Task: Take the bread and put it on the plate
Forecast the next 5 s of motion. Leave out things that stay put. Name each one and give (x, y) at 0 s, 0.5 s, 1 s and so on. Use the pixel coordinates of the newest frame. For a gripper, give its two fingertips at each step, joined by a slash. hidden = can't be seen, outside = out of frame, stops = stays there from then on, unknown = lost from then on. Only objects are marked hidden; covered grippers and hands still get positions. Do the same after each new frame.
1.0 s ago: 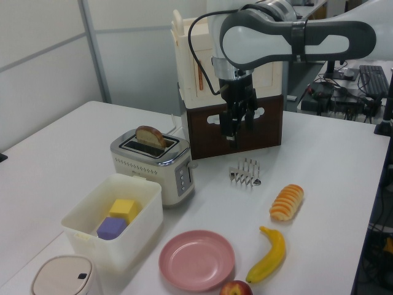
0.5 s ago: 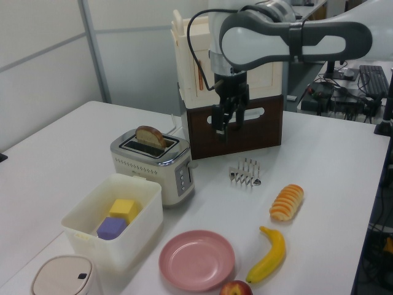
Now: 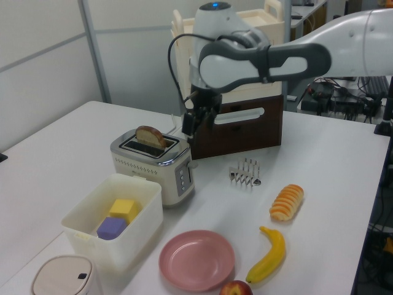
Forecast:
gripper: (209, 128)/(192, 142) (193, 132)/(173, 144) (191, 129)/(171, 141) (191, 129)/(171, 141) (191, 129)/(171, 141) (205, 129)/(185, 142) (226, 126)/(208, 140) (238, 123)/(221, 137) stops

